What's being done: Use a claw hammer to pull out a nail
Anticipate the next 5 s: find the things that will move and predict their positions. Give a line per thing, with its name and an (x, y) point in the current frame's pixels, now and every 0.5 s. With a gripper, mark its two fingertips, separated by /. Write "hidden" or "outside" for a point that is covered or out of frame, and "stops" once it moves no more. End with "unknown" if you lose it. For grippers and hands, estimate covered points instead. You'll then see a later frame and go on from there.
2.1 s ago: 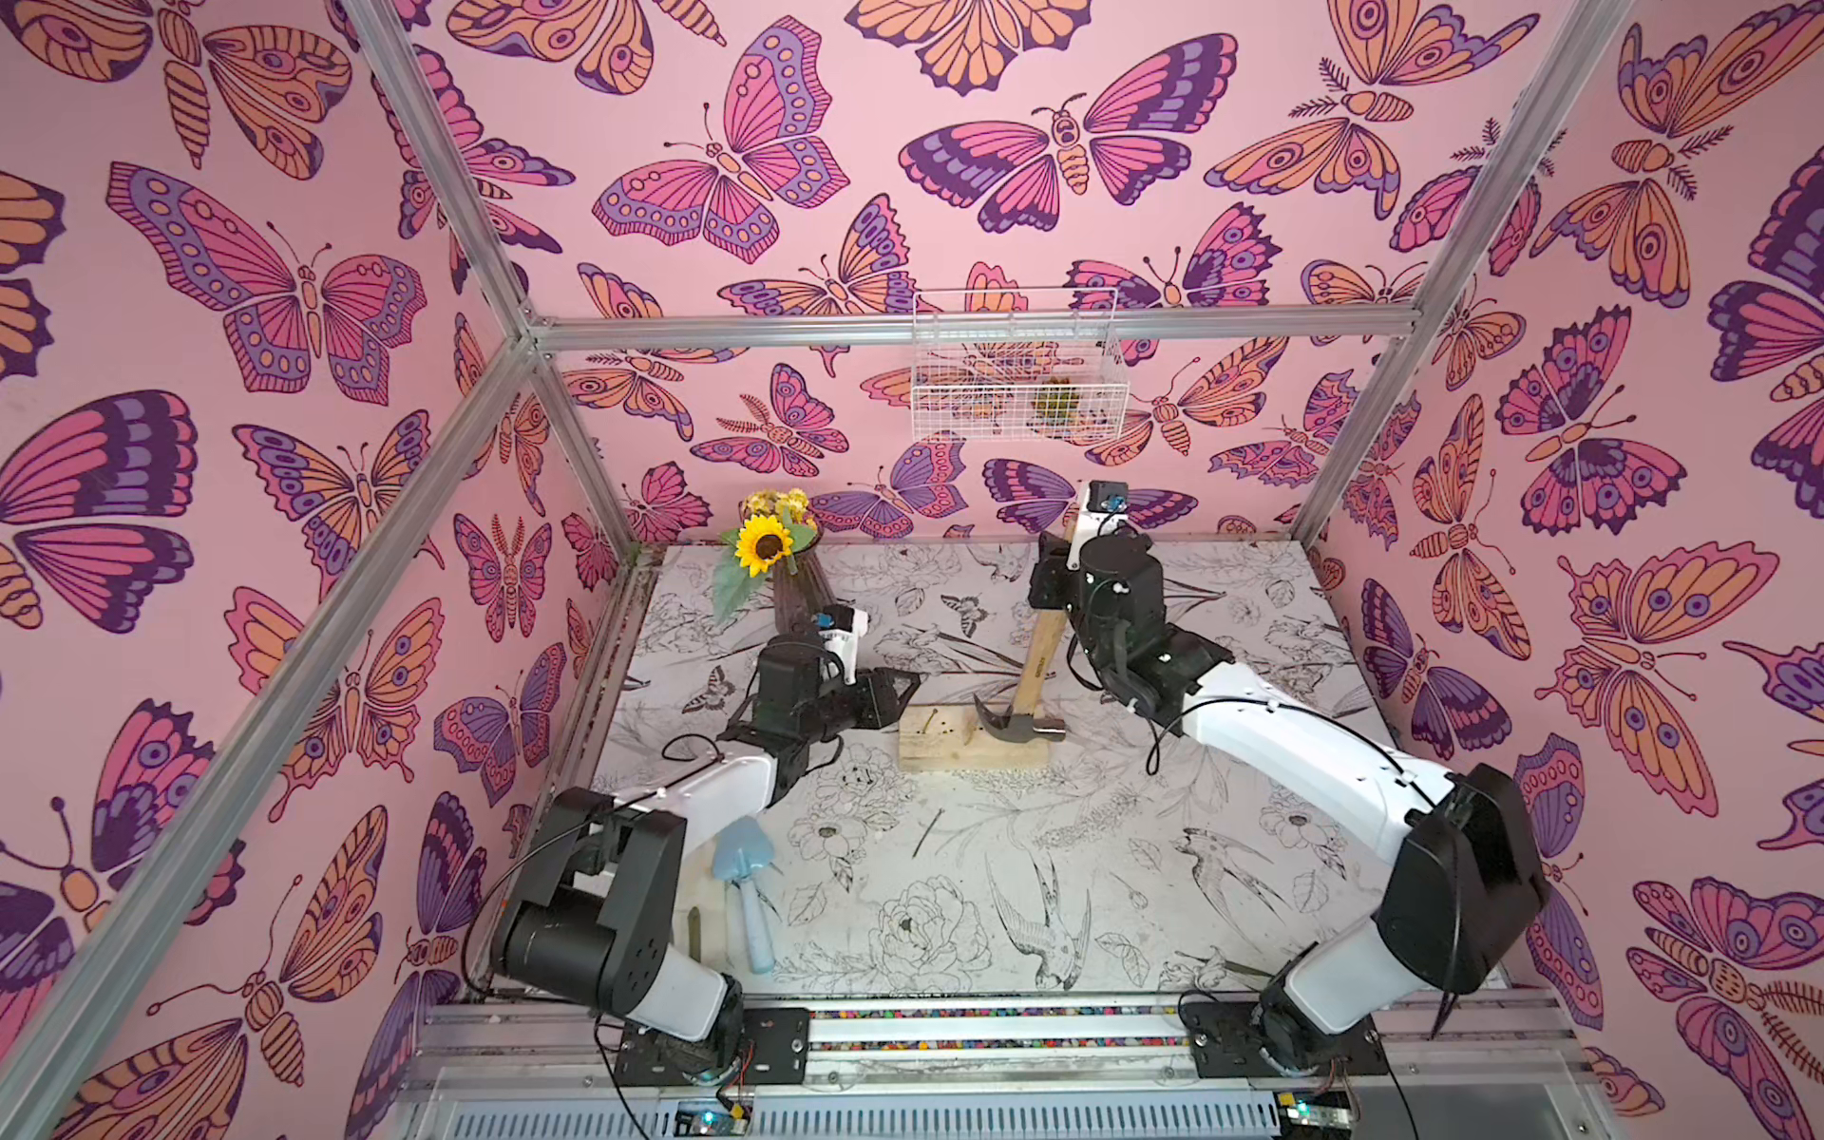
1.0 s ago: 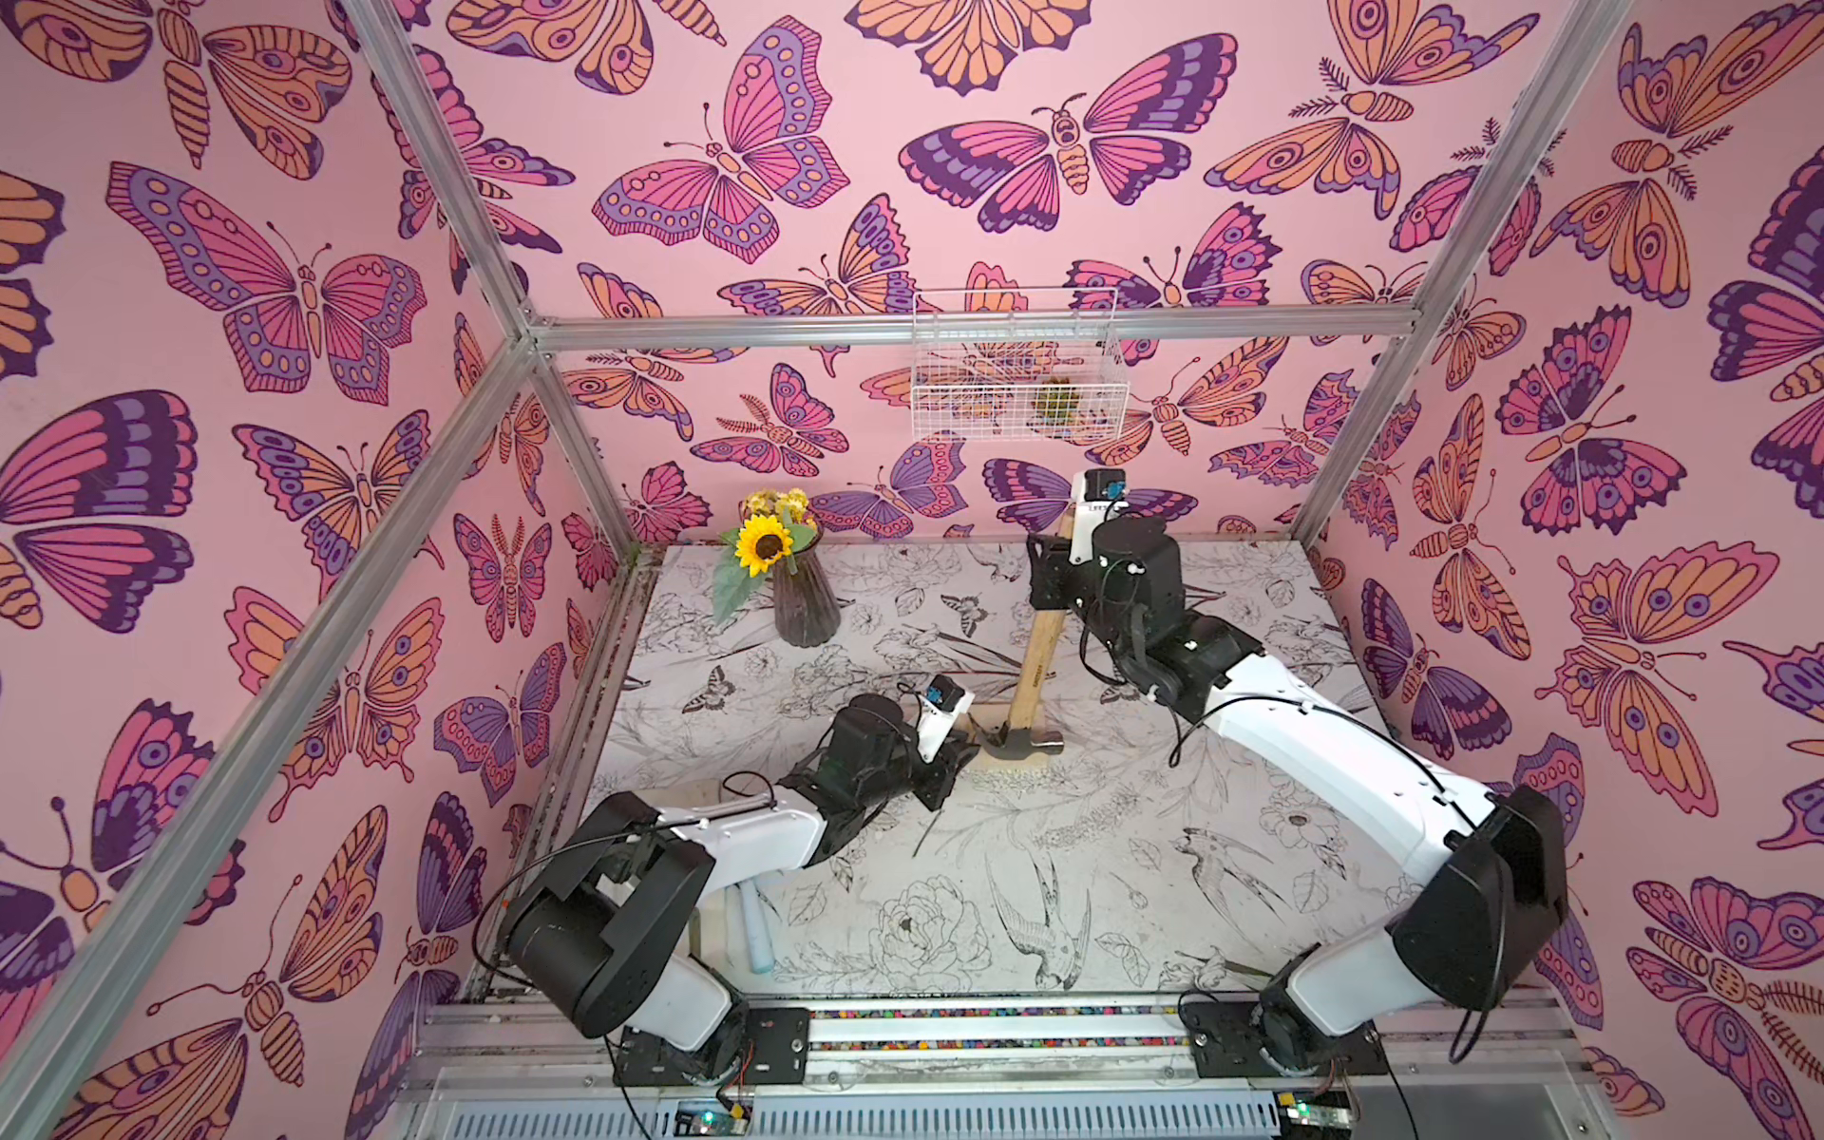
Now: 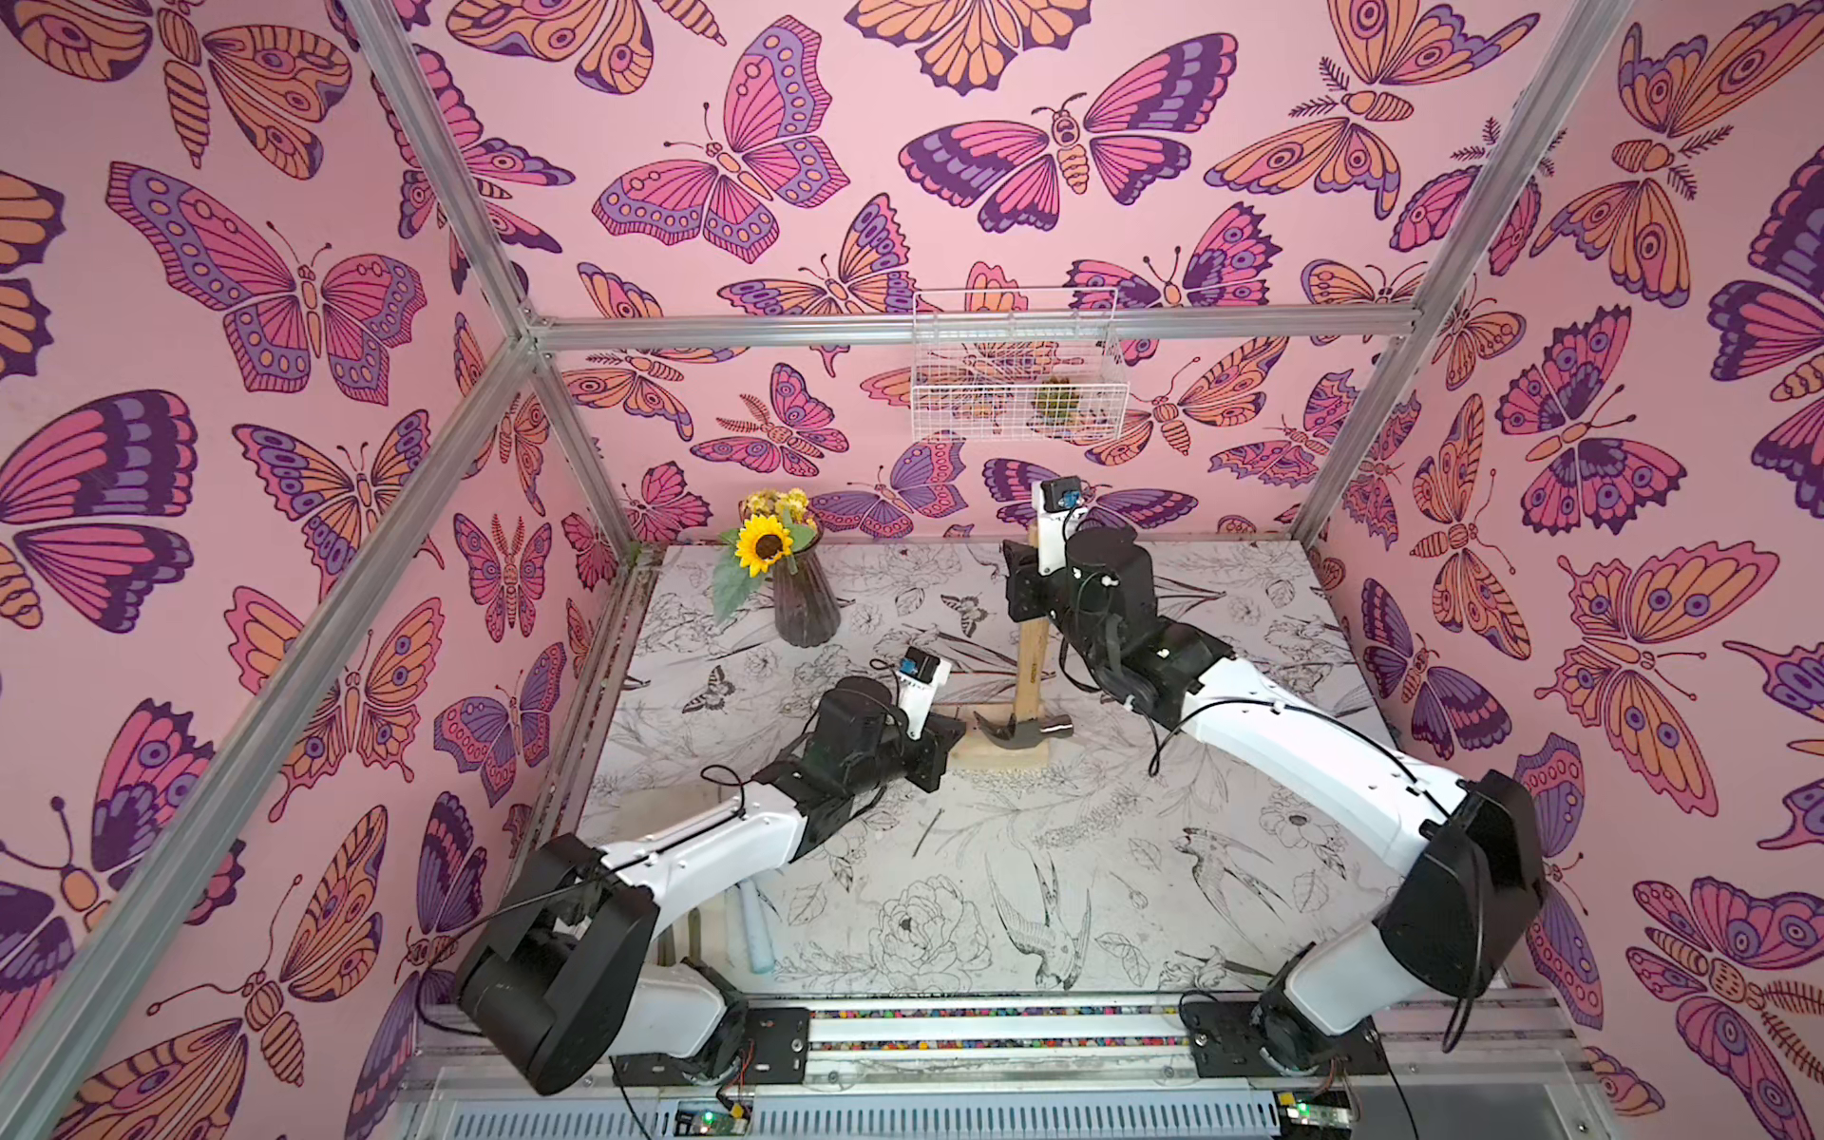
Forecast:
claw hammer with wooden handle: (1029, 644) (1027, 634) (1016, 635) (1000, 644) (983, 653) (972, 653) (958, 653) (958, 653) (969, 648) (980, 642) (991, 639)
robot's left gripper: (962, 727)/(964, 728) (964, 821)/(967, 821) (958, 830)/(971, 829) (919, 773)/(947, 771) (883, 748)/(905, 740) (887, 724)/(906, 714) (891, 726)/(909, 718) (895, 730)/(910, 724) stops
robot's right gripper: (1007, 540)/(1030, 536) (1022, 522)/(1046, 522) (1024, 532)/(1048, 531) (1006, 540)/(1031, 539) (950, 551)/(974, 544) (939, 549)/(963, 542) (920, 550)/(944, 542) (916, 549)/(940, 542) (952, 539)/(976, 536) (978, 532)/(1002, 532) (1001, 527)/(1024, 529)

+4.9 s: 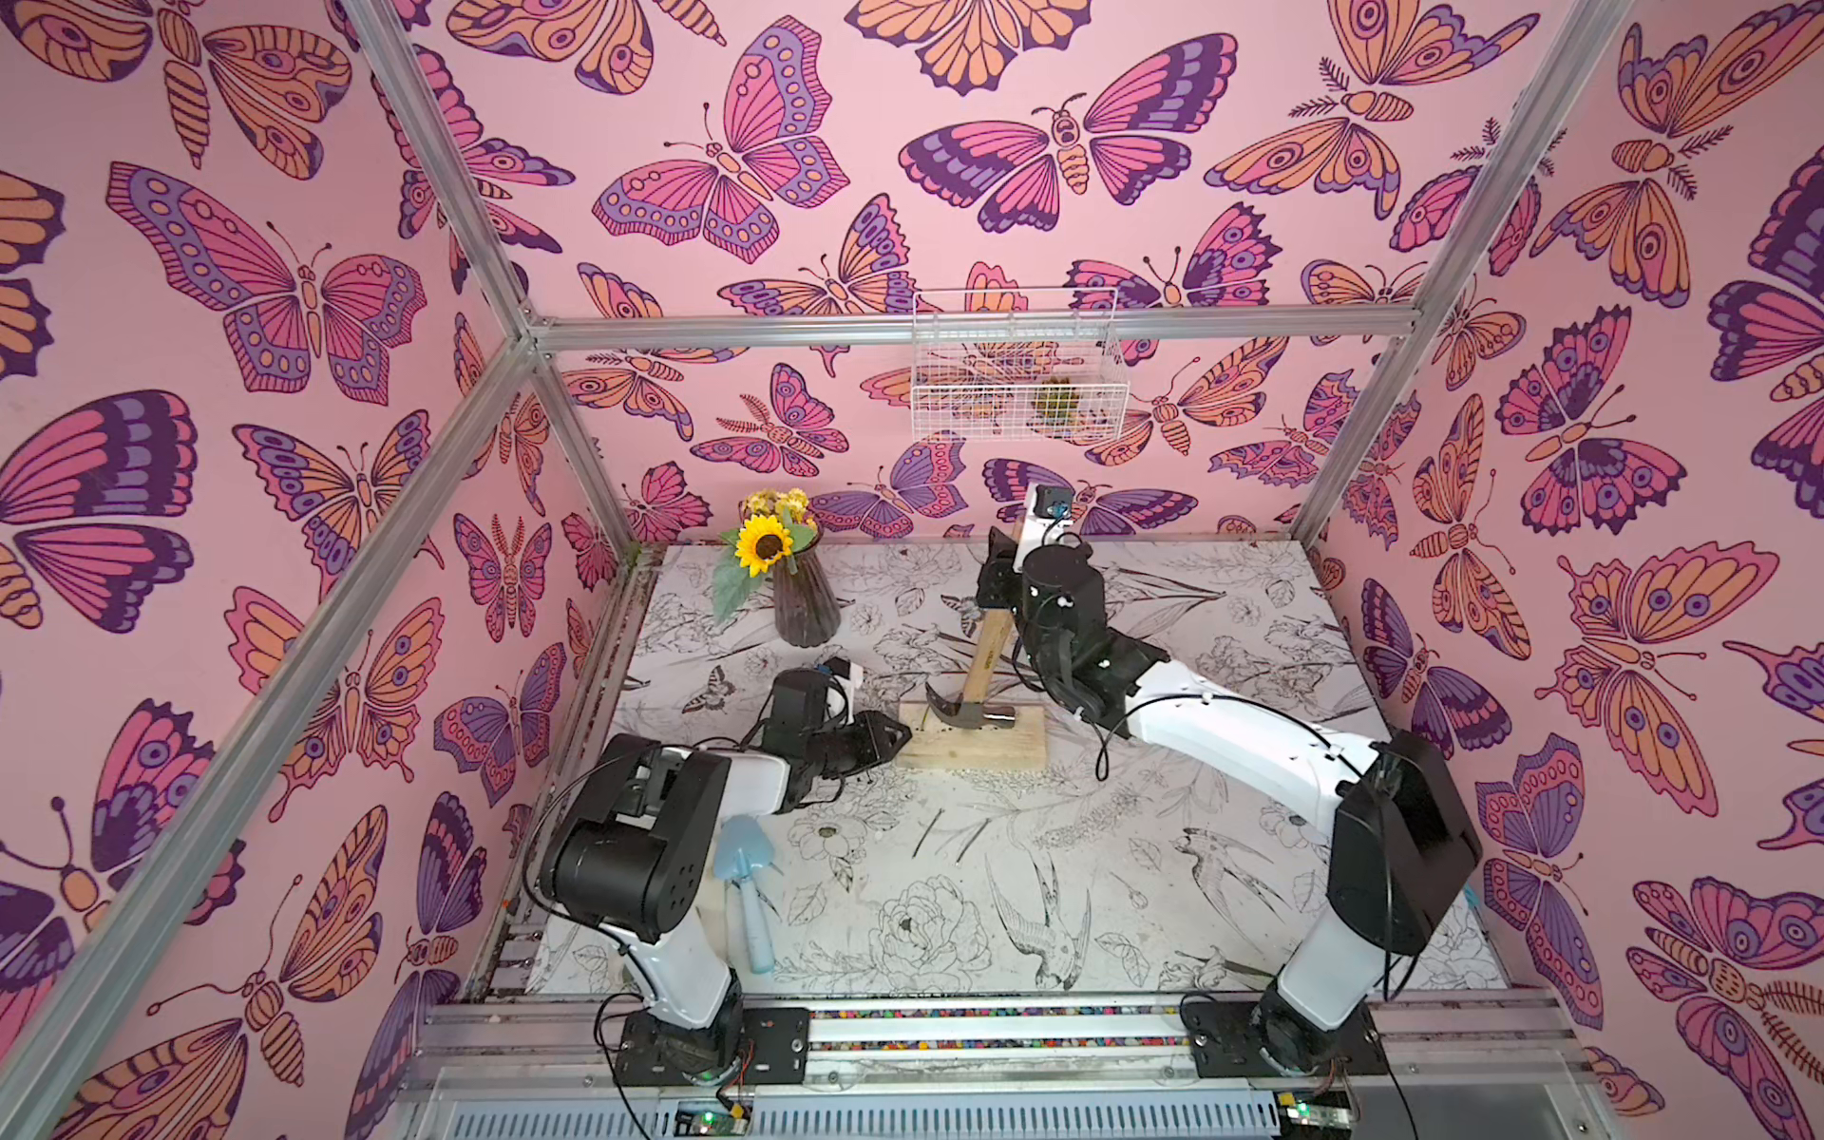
claw hammer with wooden handle: (989, 638) (997, 641) (1005, 645) (1012, 648) (1013, 651) (1019, 656) (1030, 665) (1055, 690) (1101, 739) (1109, 761) (1109, 772)
robot's left gripper: (898, 740)/(912, 734) (898, 743)/(912, 737) (894, 737)/(912, 735) (922, 733)/(942, 743) (935, 738)/(947, 746) (946, 735)/(948, 737) (893, 734)/(896, 734) (877, 822)/(880, 822) (867, 826)/(895, 823) (840, 815)/(874, 809) (835, 818)/(869, 811)
robot's right gripper: (993, 529)/(1016, 530) (1022, 528)/(1044, 532) (1027, 531)/(1049, 534) (1021, 538)/(1043, 540) (1019, 541)/(1040, 542) (1015, 544)/(1036, 543) (1010, 564)/(1031, 560) (1025, 585)/(1047, 580) (1087, 626)/(1109, 625) (1079, 630)/(1099, 630) (1071, 647)/(1091, 646)

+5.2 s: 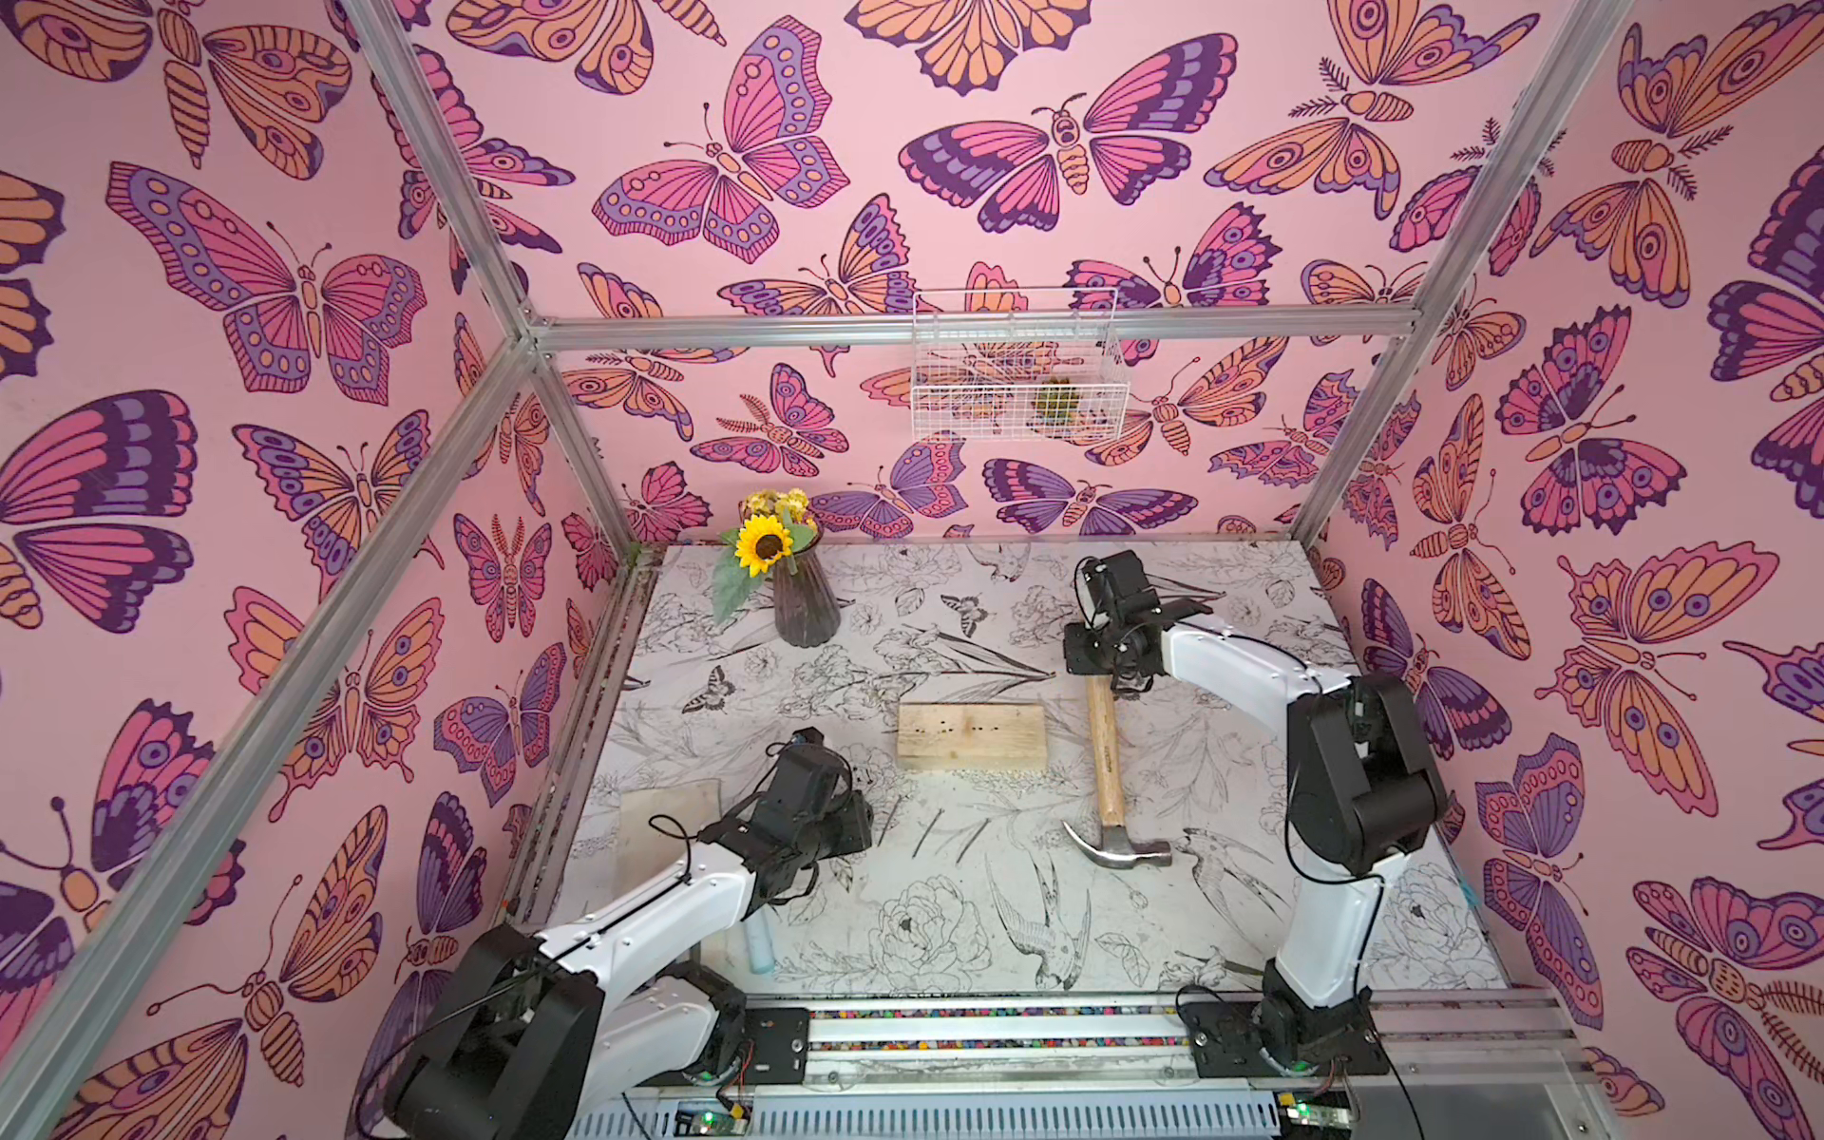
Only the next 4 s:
robot's left gripper: (835, 819)/(870, 812) (836, 820)/(870, 813) (831, 824)/(865, 816) (830, 824)/(865, 817) (827, 821)/(864, 813) (745, 718)/(820, 705) (681, 746)/(753, 731) (708, 726)/(775, 719) unknown
robot's right gripper: (1071, 652)/(1090, 652) (1077, 674)/(1097, 673) (1079, 677)/(1099, 676) (1082, 680)/(1103, 678) (1065, 676)/(1125, 673) (1152, 630)/(1231, 632) (1210, 700)/(1283, 714) (1193, 691)/(1263, 699) unknown

